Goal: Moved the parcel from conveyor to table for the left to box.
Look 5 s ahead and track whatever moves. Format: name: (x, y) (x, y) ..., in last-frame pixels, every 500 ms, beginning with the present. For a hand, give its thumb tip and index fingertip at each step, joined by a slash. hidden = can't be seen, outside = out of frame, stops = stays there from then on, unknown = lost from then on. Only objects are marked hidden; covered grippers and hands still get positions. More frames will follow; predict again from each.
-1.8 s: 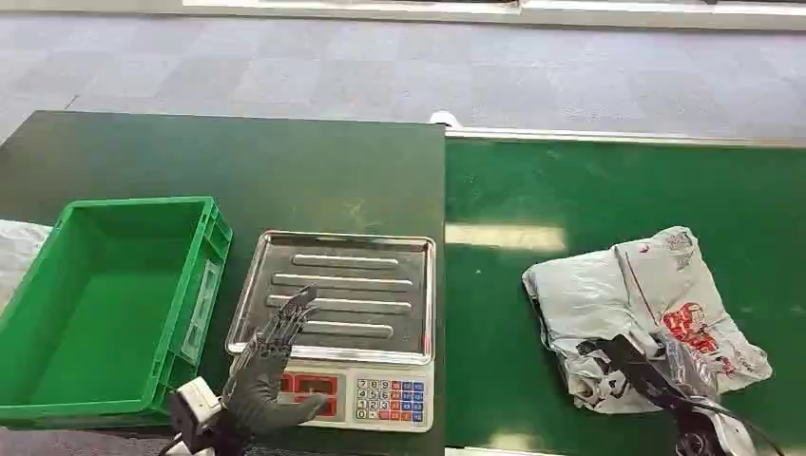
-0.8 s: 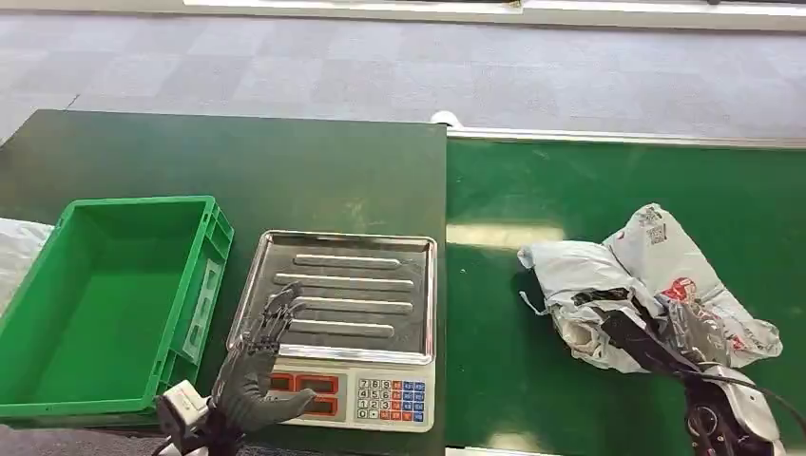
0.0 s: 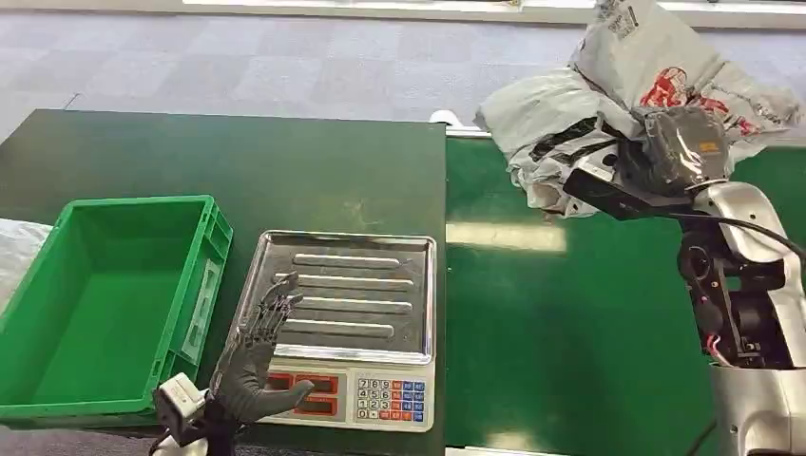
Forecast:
white plastic parcel with red and black print: (623, 111) (493, 127) (366, 214) (338, 239) (344, 242) (345, 255) (337, 281) (335, 288) (331, 282) (340, 283) (352, 285)
left robot hand: (311, 385)/(296, 275) (313, 377)/(300, 267) (315, 369)/(286, 270) (314, 362)/(288, 264) (316, 355)/(295, 257) (318, 350)/(300, 253) (316, 349)/(305, 251) (314, 349)/(301, 249) (312, 353)/(298, 249) (313, 355)/(294, 252) (315, 356)/(291, 256)
right robot hand: (616, 142)/(636, 115) (507, 156)/(517, 125) (378, 238)/(377, 206) (347, 264)/(346, 240) (352, 269)/(356, 245) (355, 278)/(363, 254) (352, 296)/(360, 272) (350, 305)/(354, 281) (342, 285)/(345, 265) (358, 286)/(358, 233) (381, 295)/(377, 199)

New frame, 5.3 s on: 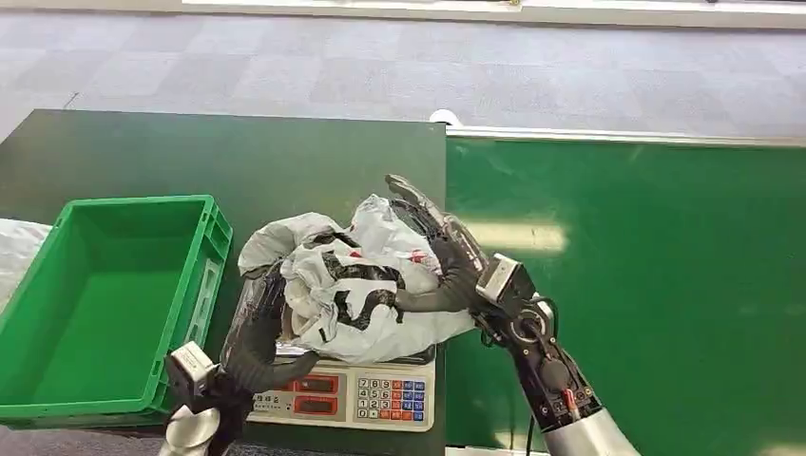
white plastic parcel with red and black print: (359, 286) (365, 292) (366, 299) (346, 307) (326, 315) (322, 316) (322, 316) (322, 316) (324, 317) (333, 318) (335, 320)
left robot hand: (316, 357)/(288, 258) (306, 360)/(291, 253) (288, 356)/(274, 247) (237, 321)/(174, 239) (187, 287)/(75, 232) (163, 275)/(42, 224) (144, 277)/(25, 218) (147, 312)/(50, 220) (268, 344)/(235, 229) (334, 378)/(332, 283) (349, 377)/(356, 302)
right robot hand: (394, 300)/(389, 179) (398, 301)/(393, 187) (407, 299)/(406, 189) (438, 290)/(452, 173) (469, 281)/(498, 157) (491, 276)/(532, 154) (507, 270)/(559, 155) (509, 265)/(567, 161) (501, 273)/(552, 170) stops

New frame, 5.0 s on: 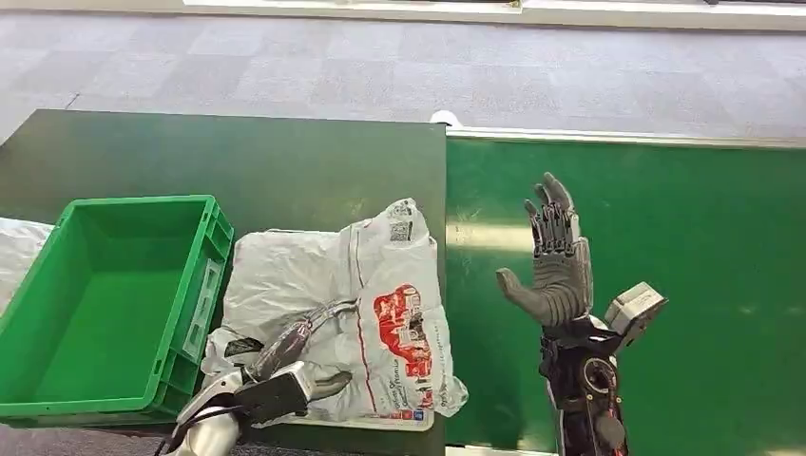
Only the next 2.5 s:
white plastic parcel with red and black print: (335, 320) (310, 303) (257, 258) (197, 234) (127, 241) (83, 251)
plain white plastic parcel: hidden hidden hidden (801, 304) (799, 317) (797, 327)
left robot hand: (349, 377)/(356, 302) (315, 341)/(304, 306) (248, 292)/(220, 267) (191, 273)/(155, 255) (137, 262)/(99, 249) (105, 257)/(67, 246)
right robot hand: (499, 272)/(548, 175) (500, 274)/(548, 178) (504, 278)/(549, 184) (507, 287)/(553, 194) (512, 298)/(560, 205) (515, 305)/(564, 212)

